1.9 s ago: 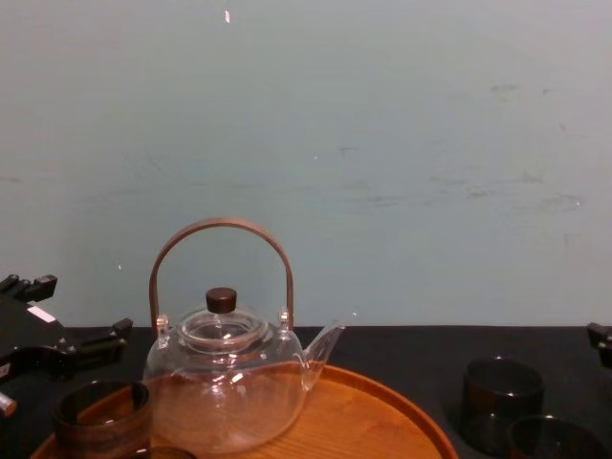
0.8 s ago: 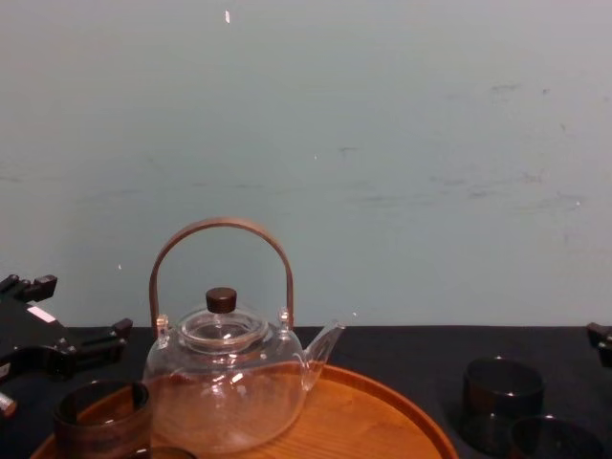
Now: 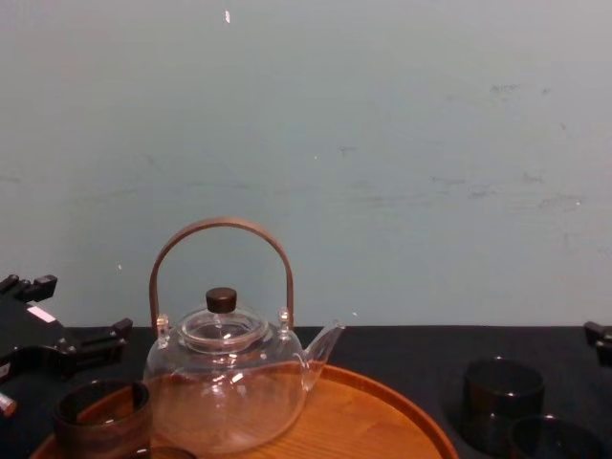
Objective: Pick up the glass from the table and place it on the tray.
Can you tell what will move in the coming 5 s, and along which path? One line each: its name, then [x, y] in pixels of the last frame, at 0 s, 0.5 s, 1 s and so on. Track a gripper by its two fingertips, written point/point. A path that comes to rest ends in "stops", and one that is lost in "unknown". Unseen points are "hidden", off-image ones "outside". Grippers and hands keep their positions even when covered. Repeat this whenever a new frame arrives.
right gripper: [588, 331]/[610, 297] [576, 342]/[610, 308] [567, 366]/[610, 330] [557, 390]/[610, 351] [545, 421]/[610, 373] [546, 450]/[610, 400] [546, 457]/[610, 424] [537, 457]/[610, 442] [529, 457]/[598, 447] [521, 457]/[583, 449] [516, 457]/[570, 444]

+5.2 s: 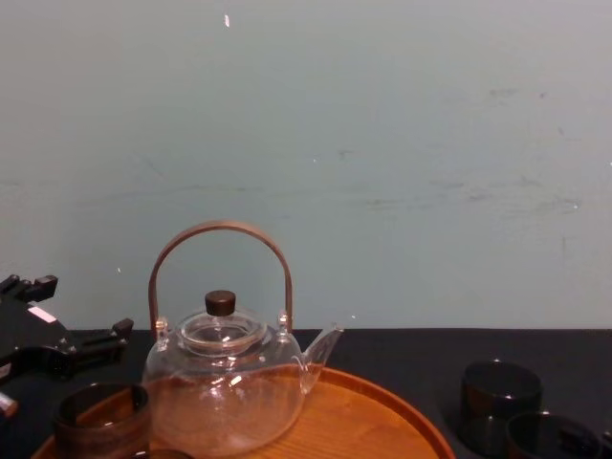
smoky glass cup: [553, 449] [553, 449] [553, 449] [495, 437] [437, 425] [379, 413] [304, 438] [273, 457] [269, 457] hidden [271, 457]
right gripper: [514, 457]/[565, 441] [514, 457]/[565, 441] [514, 457]/[563, 443] [452, 452]/[506, 422] [390, 445]/[448, 401] [328, 438]/[390, 380] [252, 457]/[319, 413] [228, 457]/[290, 451] [221, 457]/[284, 457] [214, 457]/[287, 457] [213, 457]/[292, 445]

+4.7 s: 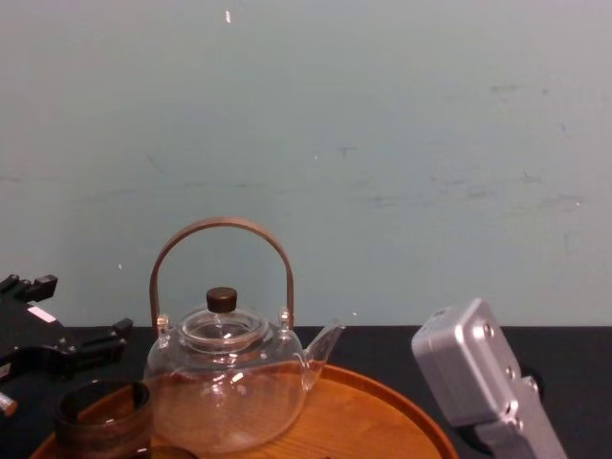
right gripper: [210, 457]/[289, 457] [215, 457]/[294, 436] [324, 439]/[400, 411] [433, 419]/[506, 386] [541, 399]/[610, 360] [527, 401]/[595, 369] [503, 402]/[569, 373] [491, 403]/[554, 374] [483, 404]/[544, 376] [476, 404]/[537, 377] [471, 402]/[532, 375]

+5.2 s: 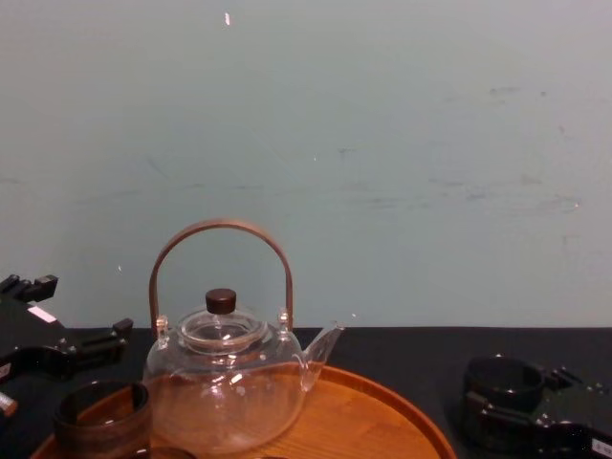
smoky glass cup: [503, 403] [503, 403] [503, 403] [503, 403] [502, 402] [500, 401] [498, 400] [465, 393] [410, 382] [356, 370] [336, 385]
right gripper: [471, 402]/[531, 375] [472, 401]/[529, 375] [472, 401]/[528, 375] [472, 401]/[528, 375] [471, 400]/[527, 374] [469, 399]/[525, 374] [467, 398]/[523, 373] [434, 393]/[491, 365] [381, 385]/[438, 353] [327, 377]/[385, 340] [305, 390]/[364, 353]

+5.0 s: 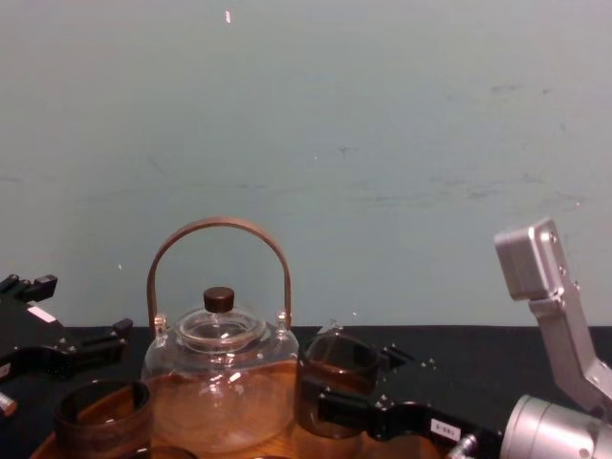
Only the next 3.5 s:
smoky glass cup: [336, 385] [325, 401] [322, 409] [324, 417] stops
right gripper: [305, 390]/[364, 353] [295, 404]/[350, 368] [293, 413]/[346, 376] [291, 413]/[348, 374] [294, 403]/[352, 364] [303, 387]/[362, 346] [368, 345]/[428, 308] [488, 332]/[555, 302]

